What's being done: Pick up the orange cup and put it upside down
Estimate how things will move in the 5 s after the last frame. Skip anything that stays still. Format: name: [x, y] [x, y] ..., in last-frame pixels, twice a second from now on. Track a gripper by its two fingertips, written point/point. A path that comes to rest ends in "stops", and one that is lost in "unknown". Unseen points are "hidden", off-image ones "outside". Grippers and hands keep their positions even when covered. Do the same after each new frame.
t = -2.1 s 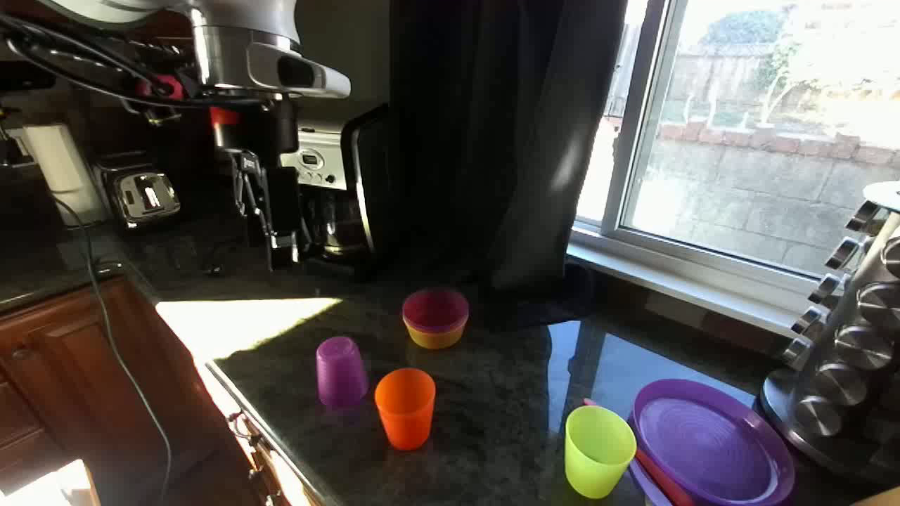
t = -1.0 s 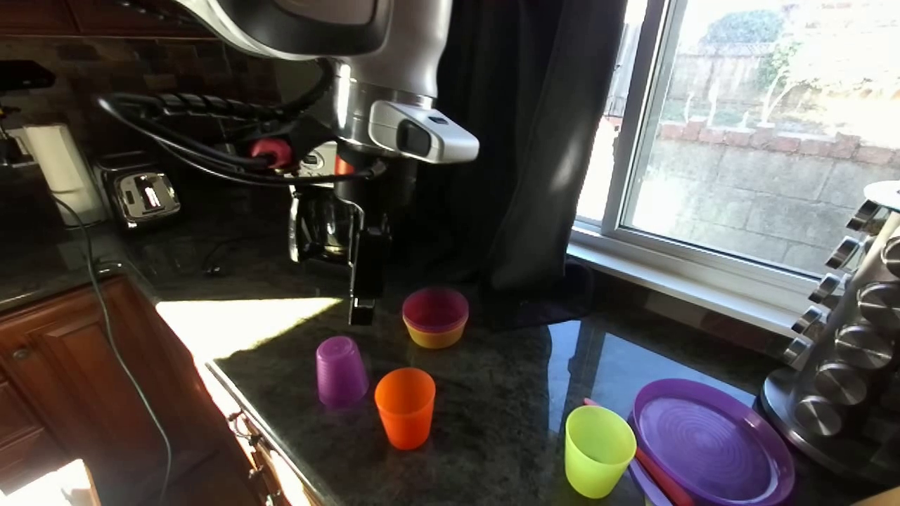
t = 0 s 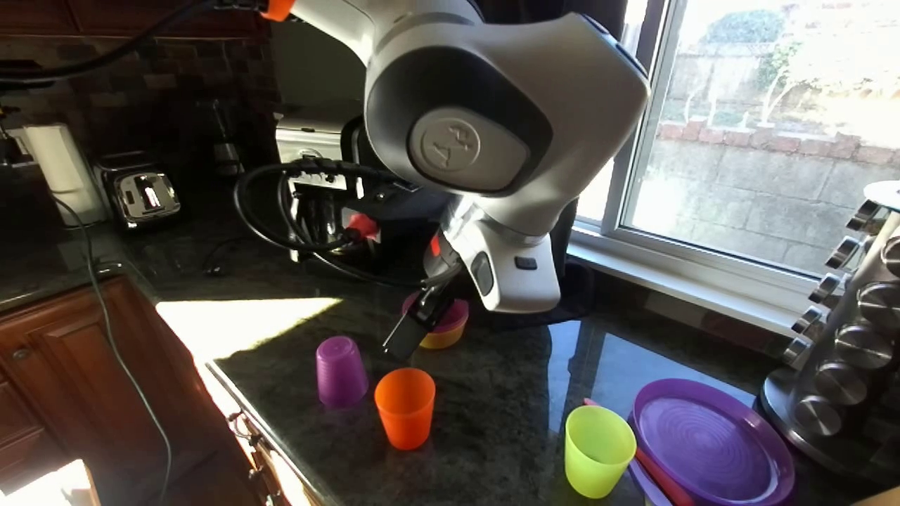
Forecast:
gripper: [395, 358]/[430, 312] [410, 372]/[455, 329] [405, 411]/[444, 362] [416, 429]/[450, 376] [415, 447]/[450, 395] [416, 451]/[452, 403] [412, 450]/[450, 405] [409, 453]/[446, 408] [407, 453]/[444, 408] [405, 453]/[442, 408] [412, 460]/[449, 415]

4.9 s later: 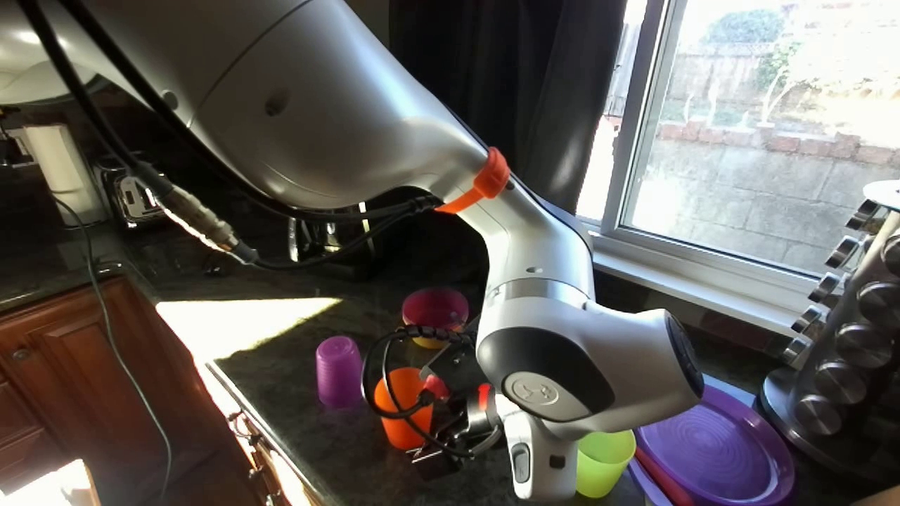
orange cup: [405, 408] [405, 408] [405, 408] [405, 408] [405, 407] [407, 405] [412, 401] [417, 397] [440, 367] [464, 375] [479, 380]
gripper: [411, 459]/[448, 414] [409, 461]/[445, 417] [403, 459]/[440, 415] [393, 454]/[430, 411] [387, 452]/[424, 409] [388, 452]/[425, 409] [393, 444]/[421, 412] [405, 438]/[432, 408] [442, 407]/[467, 377] [467, 411]/[492, 380] [484, 414]/[509, 383]

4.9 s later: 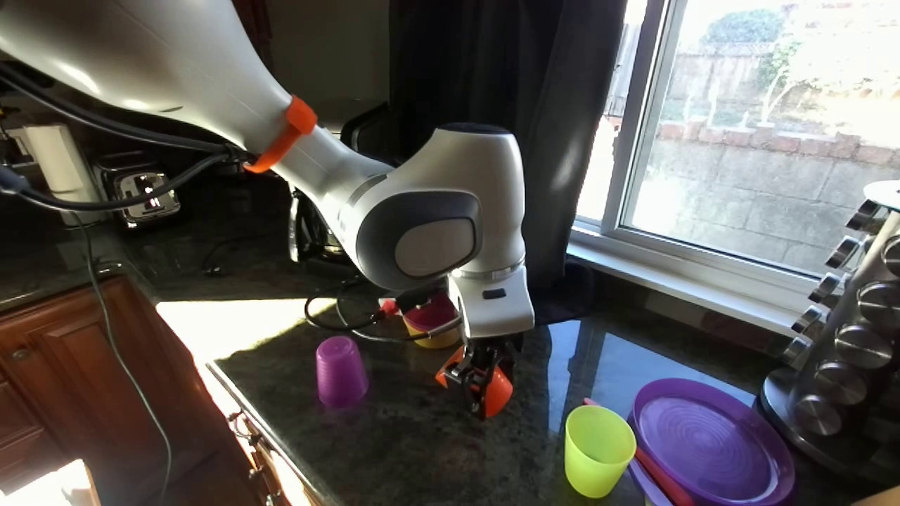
orange cup: [475, 381] [500, 377] [526, 374] [536, 376] [538, 381] [539, 385] [552, 384] [548, 371] [547, 368] [547, 376] [539, 377]
gripper: [480, 415]/[505, 384] [513, 408]/[538, 375] [541, 400]/[566, 363] [554, 411]/[579, 370] [554, 416]/[580, 375] [550, 418]/[576, 377] [566, 414]/[589, 372] [564, 400]/[586, 359] [561, 394]/[582, 354] [555, 393]/[580, 355] [552, 387]/[571, 352]

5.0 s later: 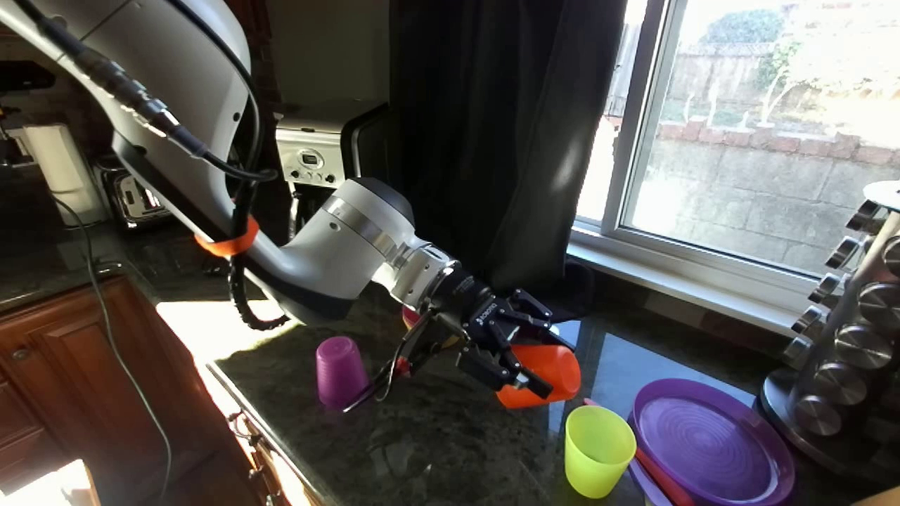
orange cup: [539, 377] [546, 380] [553, 385] [543, 398] [533, 409] [523, 408] stops
gripper: [552, 387]/[571, 352] [562, 390]/[577, 356] [570, 396]/[584, 362] [574, 401]/[589, 367] [562, 408]/[585, 362] [561, 403]/[585, 357] [560, 381]/[574, 337] [557, 387]/[560, 338] [541, 385]/[535, 336] [534, 371]/[521, 323] [525, 367]/[507, 320]

